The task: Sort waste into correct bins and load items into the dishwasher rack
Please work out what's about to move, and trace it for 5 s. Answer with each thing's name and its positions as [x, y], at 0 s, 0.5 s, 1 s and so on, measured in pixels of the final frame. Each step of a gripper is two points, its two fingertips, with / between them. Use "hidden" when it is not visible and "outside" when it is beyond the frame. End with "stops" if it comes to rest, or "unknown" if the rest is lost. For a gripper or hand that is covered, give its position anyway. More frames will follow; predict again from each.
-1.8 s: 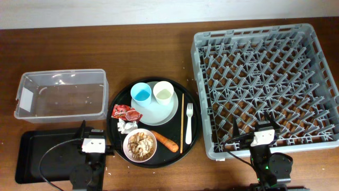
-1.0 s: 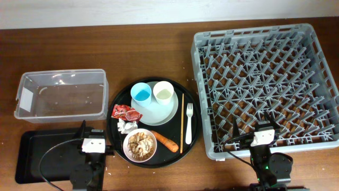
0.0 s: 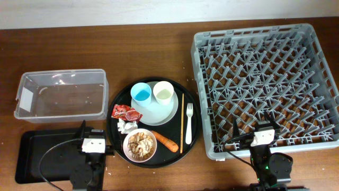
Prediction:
robot's left gripper: [85, 121]/[115, 122] [85, 121]/[115, 122] [85, 121]/[115, 122] [85, 121]/[115, 122] [85, 121]/[115, 122] [87, 117]/[118, 121] [84, 119]/[114, 127] [96, 144]/[108, 142] [114, 127]/[128, 125] [119, 124]/[135, 123] [127, 123]/[137, 124]
robot's right gripper: [235, 117]/[263, 112] [235, 117]/[263, 112] [235, 117]/[263, 112] [234, 117]/[262, 112] [244, 117]/[277, 110] [241, 113]/[273, 104] [238, 119]/[269, 110] [234, 134]/[262, 127] stops

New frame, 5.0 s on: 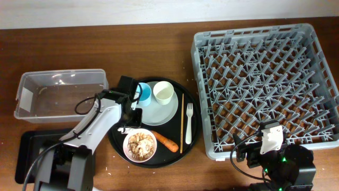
crumpled white napkin: [127, 126] [118, 109] [90, 96] [51, 96] [48, 103] stops
robot's left gripper: [127, 123]/[137, 124] [130, 114]/[130, 114] [84, 75]/[84, 75] [49, 91]/[67, 83] [74, 97]/[84, 92] [115, 106]/[126, 102] [117, 114]/[127, 109] [120, 117]/[129, 113] [124, 117]/[124, 117] [113, 107]/[125, 105] [118, 107]/[127, 105]

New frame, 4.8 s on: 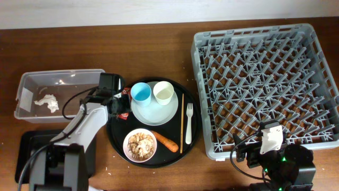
red wrapper: [124, 103] [125, 103] [125, 103] hidden [88, 101] stops
pink bowl: [140, 145] [140, 145] [140, 145] [140, 145] [140, 145] [140, 145] [140, 145] [140, 145] [140, 145] [139, 142] [127, 134]
robot's left gripper: [117, 106]/[127, 104] [118, 107]/[127, 106] [119, 103]/[119, 103] [74, 102]/[74, 102] [66, 105]/[79, 94] [114, 131]/[129, 128] [145, 148]/[158, 150] [154, 147]/[162, 149] [153, 145]/[159, 146] [155, 148]/[155, 148] [149, 135]/[149, 135]

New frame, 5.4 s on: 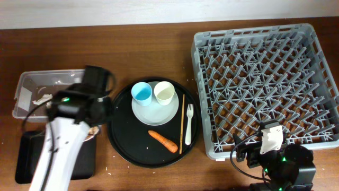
pink bowl: [82, 125] [56, 133] [52, 142] [53, 135] [53, 133] [56, 131] [52, 128] [78, 122] [114, 128] [132, 137] [133, 137]
rice and food scraps: [84, 126] [56, 134] [55, 156] [58, 159] [61, 157] stops
robot's left gripper: [101, 116]/[101, 116] [67, 119]/[67, 119] [50, 137]/[50, 137] [50, 131]/[50, 131] [50, 131]/[50, 131] [52, 129]/[52, 129] [52, 131]/[52, 131] [79, 105]/[79, 105] [130, 125]/[130, 125] [142, 137]/[147, 138] [152, 130]/[167, 132]

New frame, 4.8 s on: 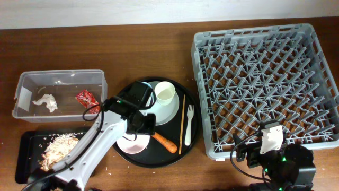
carrot: [164, 141] hidden hidden [164, 142] [163, 144] [161, 144] [153, 140] [119, 120] [85, 101] [78, 100] [77, 102]
robot's left gripper: [140, 130]/[153, 131] [170, 138]/[184, 138] [166, 141]/[177, 136] [161, 144]/[170, 139] [161, 146]/[169, 142] [164, 145]/[169, 142] [158, 135]/[164, 133] [91, 106]/[95, 101] [71, 102]/[74, 94] [70, 113]/[82, 99] [113, 131]/[128, 127]

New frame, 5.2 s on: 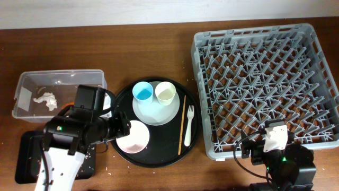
blue cup: [143, 93] [143, 93] [143, 93] [143, 93] [143, 93] [144, 93] [147, 93] [164, 98] [181, 102] [192, 105] [192, 103]
robot's left gripper: [115, 130]/[129, 125] [110, 139]/[124, 136] [128, 104]/[140, 102] [128, 95]/[139, 92] [131, 95]/[136, 93] [131, 96]/[136, 94] [137, 95]/[137, 95] [135, 69]/[135, 69] [170, 90]/[170, 90] [179, 96]/[179, 96] [180, 94]/[180, 94]
robot's right gripper: [242, 132]/[272, 126] [216, 147]/[237, 129] [213, 137]/[232, 124] [212, 132]/[231, 123] [213, 133]/[232, 125] [213, 134]/[232, 127] [213, 134]/[232, 127] [208, 120]/[215, 101] [206, 124]/[201, 102] [201, 125]/[194, 101] [199, 118]/[195, 102]

